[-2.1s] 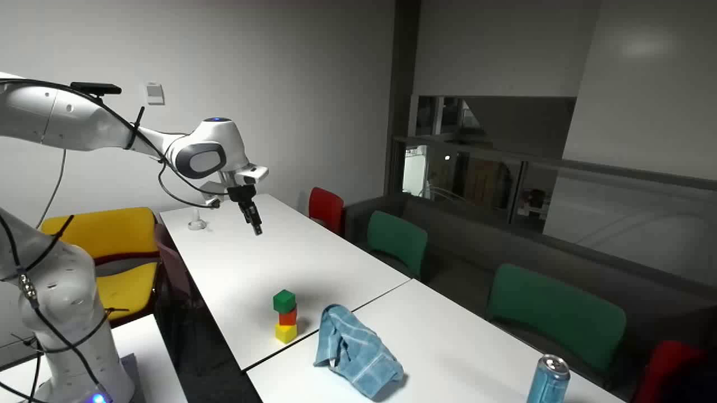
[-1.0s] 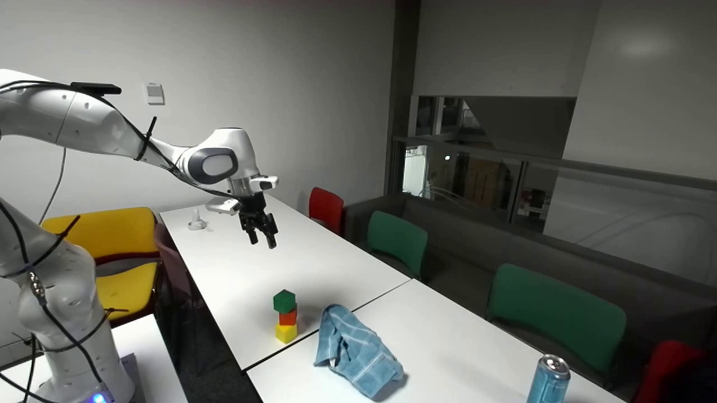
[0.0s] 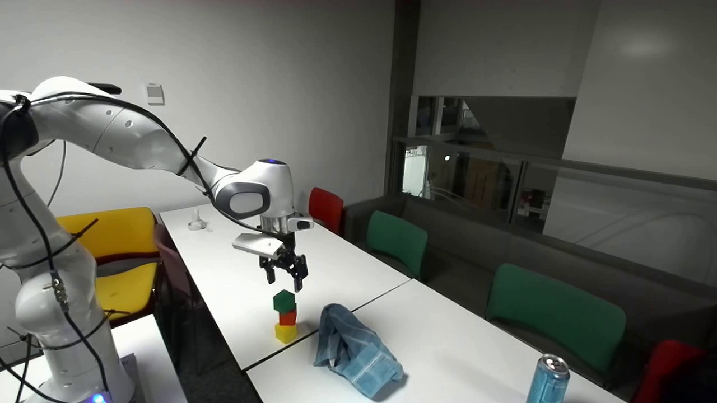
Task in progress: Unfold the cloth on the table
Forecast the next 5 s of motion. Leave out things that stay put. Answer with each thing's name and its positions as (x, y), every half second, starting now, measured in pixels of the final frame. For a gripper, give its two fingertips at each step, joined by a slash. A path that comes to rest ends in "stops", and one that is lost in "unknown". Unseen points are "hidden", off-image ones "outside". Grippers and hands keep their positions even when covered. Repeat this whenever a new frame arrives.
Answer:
gripper: (299, 291)/(274, 284) (299, 291)/(274, 283) (294, 288)/(272, 278) (290, 292)/(277, 273) (299, 316)/(295, 290) (300, 346)/(303, 315) (299, 355)/(304, 323) (299, 353)/(304, 321) (304, 349)/(307, 317) (311, 354)/(311, 321) (320, 356)/(318, 324)

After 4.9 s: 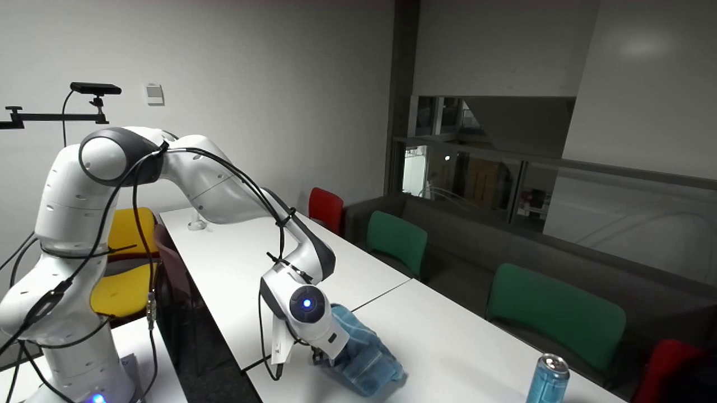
gripper: (318, 356)/(317, 323) (330, 363)/(325, 331) (334, 367)/(328, 335) (336, 364)/(327, 333) (333, 358)/(324, 328) (328, 362)/(319, 333) (327, 358)/(322, 343) (329, 352)/(328, 350) (341, 334)/(340, 332) (338, 310)/(337, 308) (334, 304)/(333, 303)

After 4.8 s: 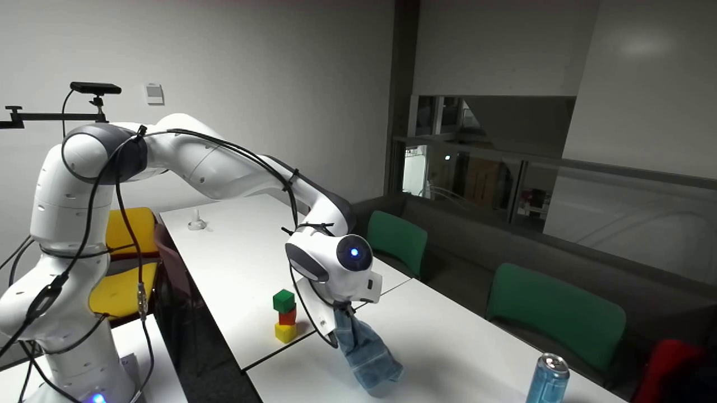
blue checked cloth: (365, 353) (356, 341) (347, 328) (347, 325) (350, 331) (347, 334) (343, 331) (342, 331) (342, 331) (334, 335) (328, 338)
gripper: (335, 306)/(335, 305) (331, 292)/(331, 291) (328, 276)/(327, 275) (337, 273)/(337, 272) (350, 284)/(350, 283) (339, 285)/(339, 283) (328, 279)/(328, 276) stops

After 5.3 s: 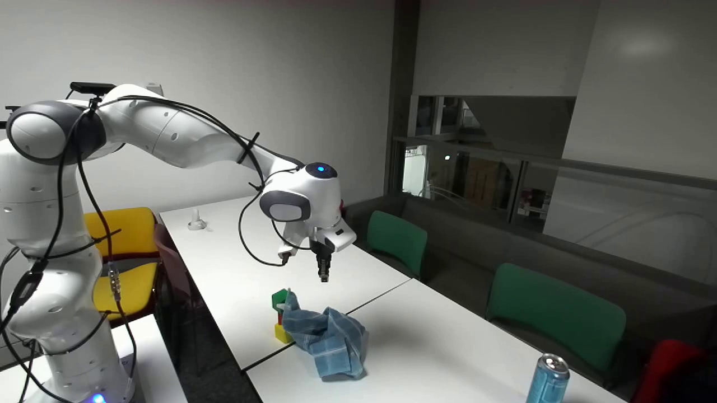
gripper: (326, 282)/(326, 278) (313, 303)/(311, 286) (299, 316)/(289, 298) (298, 306)/(280, 293) (296, 299)/(275, 288) (296, 303)/(274, 291) (295, 292)/(273, 284) (301, 294)/(279, 286) (308, 298)/(285, 291) (304, 298)/(291, 294) (298, 296)/(296, 295)

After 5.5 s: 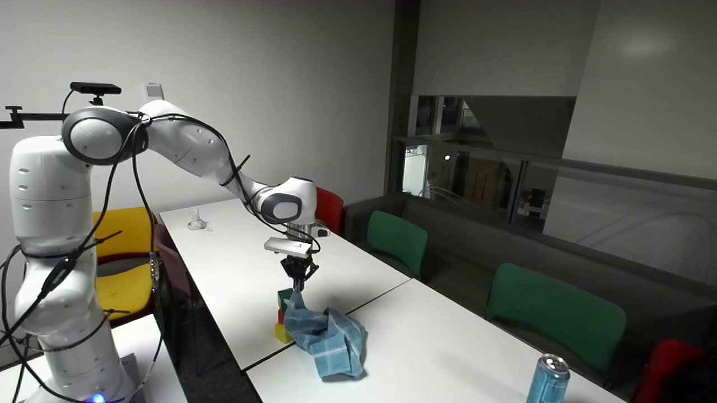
blue checked cloth: (328, 337) (330, 335) (326, 334) (317, 338) (317, 345) (321, 347) (325, 348) (330, 359) (336, 380) (344, 387) (369, 386)
gripper: (300, 292)/(299, 291) (308, 276)/(307, 276) (309, 258)/(308, 257) (310, 273)/(309, 272) (310, 277)/(309, 276) (311, 277)/(309, 277) (327, 275)/(326, 274) (351, 307)/(351, 304) (369, 347)/(369, 344) (387, 351)/(387, 348) (398, 334)/(399, 330)

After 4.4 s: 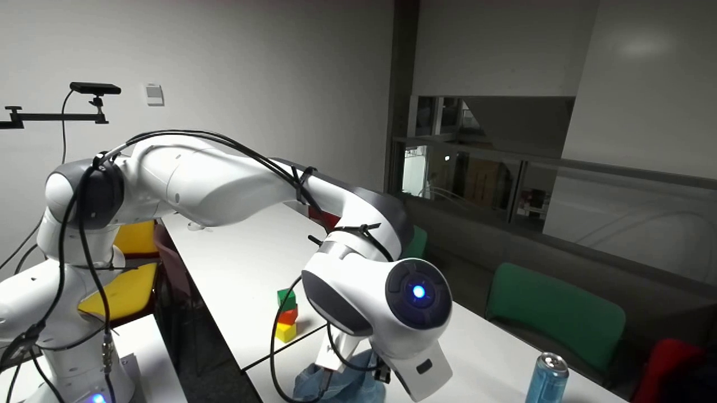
blue checked cloth: (339, 387) (363, 386) (394, 386) (389, 381) (384, 375) (369, 368) (372, 375) (373, 377) (365, 367) (361, 358) (358, 349)
gripper: (383, 355)/(384, 352) (396, 337)/(397, 334) (405, 321)/(405, 316) (404, 309)/(405, 305) (401, 309)/(402, 304) (387, 310)/(387, 305) (389, 319)/(389, 314) (393, 311)/(393, 307) (388, 280)/(388, 277) (379, 255)/(379, 252) (371, 246)/(371, 241)

